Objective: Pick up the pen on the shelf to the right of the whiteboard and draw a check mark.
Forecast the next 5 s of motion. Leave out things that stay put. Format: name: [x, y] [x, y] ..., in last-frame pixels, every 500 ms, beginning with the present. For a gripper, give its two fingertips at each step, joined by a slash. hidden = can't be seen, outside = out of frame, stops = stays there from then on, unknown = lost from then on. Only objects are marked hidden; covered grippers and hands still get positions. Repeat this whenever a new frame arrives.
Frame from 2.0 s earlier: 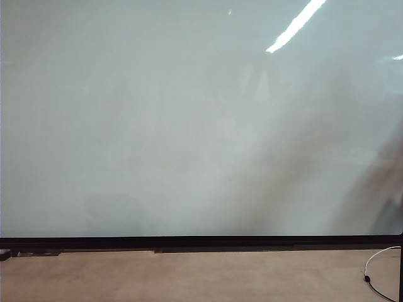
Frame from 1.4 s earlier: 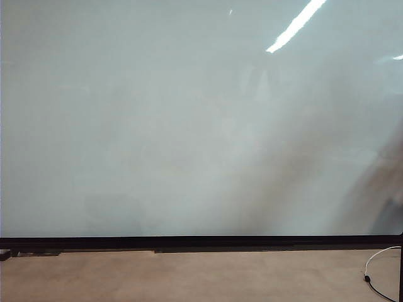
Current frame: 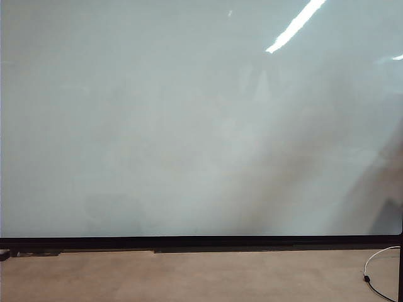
white marker pen: hidden hidden hidden hidden hidden hidden hidden hidden [361, 100] [319, 101] [278, 105]
robot's right gripper: outside outside outside outside outside outside outside outside [390, 81]/[395, 82] [321, 91]/[325, 93] [278, 99]/[282, 101]

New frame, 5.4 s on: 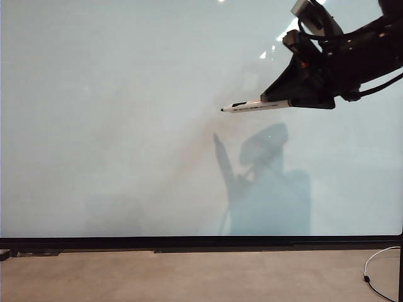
white marker pen: [258, 106] [253, 108] [256, 113] [258, 116] [263, 124] [267, 131] [271, 134] [273, 133] [273, 133] [275, 131] [279, 125]
robot's right gripper: [260, 97]/[262, 99] [256, 98]/[259, 100] [258, 106]/[261, 107] [260, 107]/[263, 109] [265, 115]/[268, 116] [271, 123]/[274, 124] [274, 125]/[277, 126] [275, 124]/[279, 125] [274, 122]/[278, 124] [275, 120]/[278, 121] [281, 111]/[285, 112]

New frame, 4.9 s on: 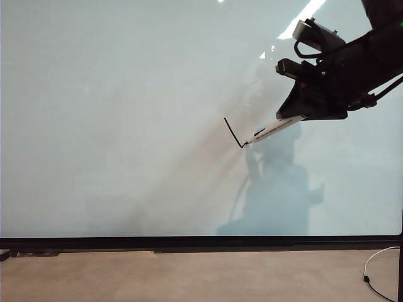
white marker pen: [278, 127] [283, 120] [287, 114] [292, 115] [292, 112] [296, 104] [301, 97] [310, 89] [318, 80] [325, 72] [332, 63]
robot's right gripper: [279, 115]/[282, 116] [287, 107]/[290, 108] [290, 100]/[294, 101] [295, 98]/[298, 99] [295, 93]/[299, 94] [298, 83]/[302, 84] [301, 77]/[305, 78] [313, 70]/[317, 71] [320, 58]/[324, 59] [328, 51]/[332, 51] [332, 50]/[335, 51]

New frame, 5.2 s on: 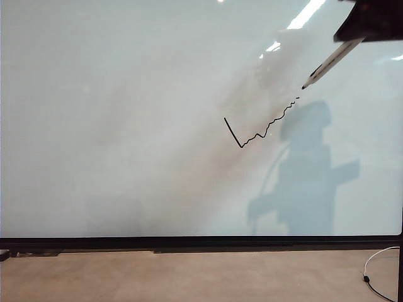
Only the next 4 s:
white marker pen: [334, 59] [360, 40] [384, 38] [398, 44] [400, 67] [400, 91] [400, 107] hidden hidden
robot's right gripper: [339, 37]/[343, 38] [362, 15]/[366, 16] [398, 3]/[402, 3] outside outside outside outside outside outside

